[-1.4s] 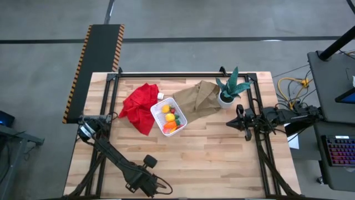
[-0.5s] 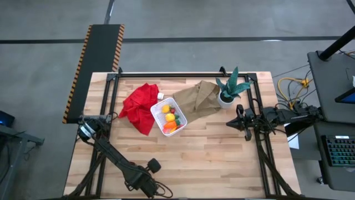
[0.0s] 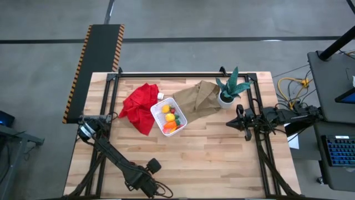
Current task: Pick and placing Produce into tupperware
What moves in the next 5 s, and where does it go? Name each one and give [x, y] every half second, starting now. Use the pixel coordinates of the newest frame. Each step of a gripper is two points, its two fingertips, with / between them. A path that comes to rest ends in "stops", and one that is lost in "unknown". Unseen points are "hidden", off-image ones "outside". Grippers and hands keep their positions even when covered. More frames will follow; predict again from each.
peach: hidden hidden hidden [164, 143] hidden hidden hidden hidden [172, 111] stops
robot's left gripper: [152, 172]/[144, 178] [152, 173]/[145, 178] [158, 165]/[151, 171] [169, 137]/[164, 143] [173, 109]/[170, 117] [171, 102]/[169, 110] [171, 103]/[170, 111] [172, 102]/[171, 113] [178, 108]/[178, 121] [183, 108]/[179, 125] [162, 108]/[161, 114]

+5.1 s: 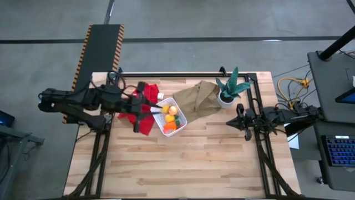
robot's left gripper: [159, 104]/[158, 108] [141, 105]/[141, 105] [129, 101]/[129, 101] [130, 107]/[130, 107] [137, 116]/[137, 116] [139, 118]/[139, 118] [139, 117]/[139, 117] [139, 117]/[139, 117] [139, 119]/[139, 119] [139, 122]/[139, 122] [139, 122]/[139, 122]
robot's right gripper: [226, 124]/[226, 124] [226, 123]/[226, 123] [226, 124]/[226, 124] [226, 124]/[226, 124] [226, 124]/[226, 124] [226, 124]/[226, 124] [224, 116]/[224, 116] [224, 112]/[224, 112] [223, 115]/[223, 115] stops

